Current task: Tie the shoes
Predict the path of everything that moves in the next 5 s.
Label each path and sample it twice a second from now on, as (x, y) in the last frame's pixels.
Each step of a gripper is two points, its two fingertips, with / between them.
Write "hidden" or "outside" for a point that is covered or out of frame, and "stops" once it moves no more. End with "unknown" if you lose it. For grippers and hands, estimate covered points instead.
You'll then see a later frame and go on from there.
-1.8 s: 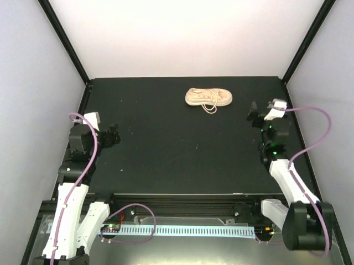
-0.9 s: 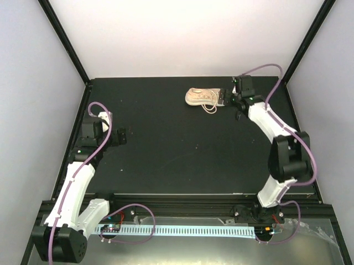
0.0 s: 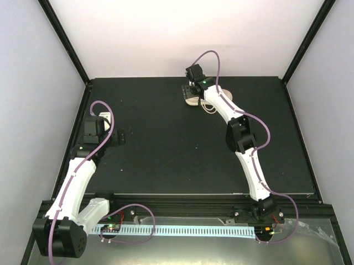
beige lace-up sneaker: (209, 98) (209, 98) (213, 103) (218, 107) (224, 111) (212, 131) (197, 155) stops
left gripper: (124, 131)/(125, 143) (124, 131)/(124, 143) (123, 131)/(124, 143) (123, 131)/(124, 143) (123, 131)/(123, 143) (123, 131)/(123, 143) (123, 131)/(124, 144) (131, 132)/(130, 145) (153, 145)/(151, 155) (175, 158)/(172, 166) (189, 167)/(186, 172)
right gripper: (185, 98)/(184, 88) (187, 99)/(186, 92) (195, 99)/(194, 93) (204, 103)/(203, 95) (212, 107)/(211, 98) (203, 129)/(201, 121) (182, 161)/(179, 157) (178, 175)/(174, 168) (186, 170)/(182, 163) (193, 163)/(191, 157) (199, 156)/(197, 151)

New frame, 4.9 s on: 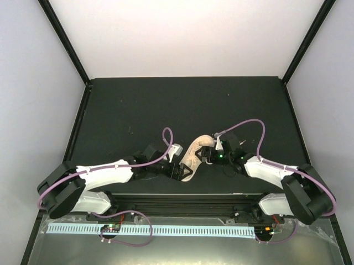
left gripper: (192, 171)/(189, 174) (169, 145)/(165, 154) (148, 130)/(145, 141) (139, 129)/(137, 140) (138, 130)/(136, 141) (138, 130)/(136, 141) (138, 130)/(136, 141) (141, 133)/(138, 145) (148, 142)/(145, 154) (167, 152)/(164, 162) (186, 158)/(183, 164)
right gripper: (197, 157)/(195, 152) (207, 147)/(206, 139) (217, 150)/(218, 140) (222, 156)/(224, 147) (221, 155)/(223, 147) (219, 152)/(221, 145) (219, 140)/(221, 133) (211, 128)/(213, 120) (188, 136)/(188, 127) (197, 145)/(196, 135) (218, 151)/(218, 142)

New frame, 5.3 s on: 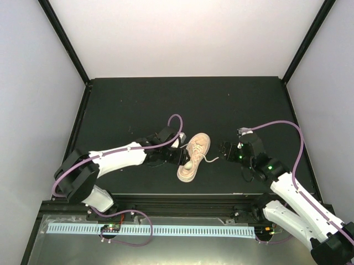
beige lace-up sneaker: (194, 157) (195, 158) (196, 168) (196, 174) stops
left gripper: (190, 157)/(188, 162) (188, 159)/(186, 164) (191, 171)/(189, 175) (180, 161)/(177, 167) (146, 131)/(145, 139) (139, 132)/(138, 141) (140, 132)/(139, 141) (140, 133)/(139, 141) (150, 135)/(149, 142) (172, 138)/(172, 144) (193, 142)/(194, 147)
right gripper: (221, 153)/(221, 145) (219, 155)/(219, 146) (215, 157)/(215, 148) (202, 155)/(203, 145) (180, 149)/(179, 139) (168, 150)/(165, 141) (165, 149)/(163, 141) (165, 149)/(163, 142) (171, 146)/(170, 140) (186, 139)/(185, 134) (200, 132)/(199, 128)

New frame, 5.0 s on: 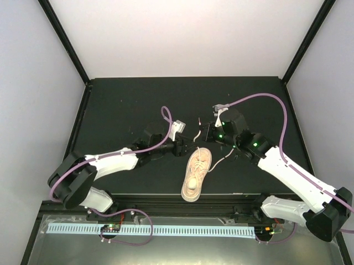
left gripper: (195, 142)/(196, 147) (199, 141)/(200, 146) (195, 142)/(196, 149) (188, 146)/(188, 154) (182, 150)/(181, 158) (176, 157)/(175, 162) (174, 158)/(173, 163) (177, 157)/(176, 163) (193, 149)/(191, 154) (201, 149)/(200, 152) (205, 152)/(204, 155)
right gripper: (201, 132)/(200, 128) (206, 132)/(206, 128) (208, 136)/(207, 130) (206, 143)/(205, 135) (210, 150)/(209, 141) (219, 156)/(220, 148) (220, 156)/(220, 149) (220, 155)/(220, 150) (222, 134)/(222, 130) (210, 124)/(210, 122) (208, 124)/(208, 121)

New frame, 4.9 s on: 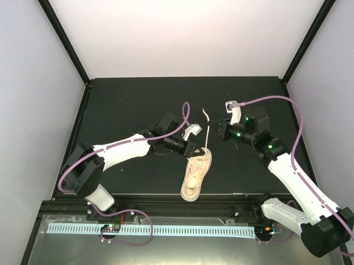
right gripper: (209, 124)/(209, 121) (208, 124)/(208, 121) (207, 124)/(207, 122) (206, 124)/(206, 122) (204, 125)/(204, 123) (203, 128)/(203, 125) (205, 141)/(205, 135) (208, 158)/(206, 154) (202, 159)/(201, 156) (204, 156)/(203, 153) (211, 149)/(211, 146)

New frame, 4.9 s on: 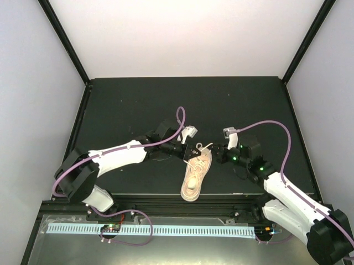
left gripper: (201, 153)/(201, 155) (201, 153)/(201, 156) (201, 153)/(200, 155) (200, 153)/(199, 155) (201, 152)/(200, 154) (201, 152)/(200, 154) (201, 152)/(200, 155) (201, 153)/(200, 156) (191, 162)/(190, 166) (184, 156)/(182, 164) (199, 158)/(198, 163)
right gripper: (211, 150)/(211, 146) (215, 145)/(215, 142) (217, 146)/(218, 143) (197, 171)/(196, 167) (199, 175)/(197, 172) (199, 170)/(198, 167) (199, 165)/(199, 162) (200, 160)/(199, 158) (202, 160)/(201, 157) stops

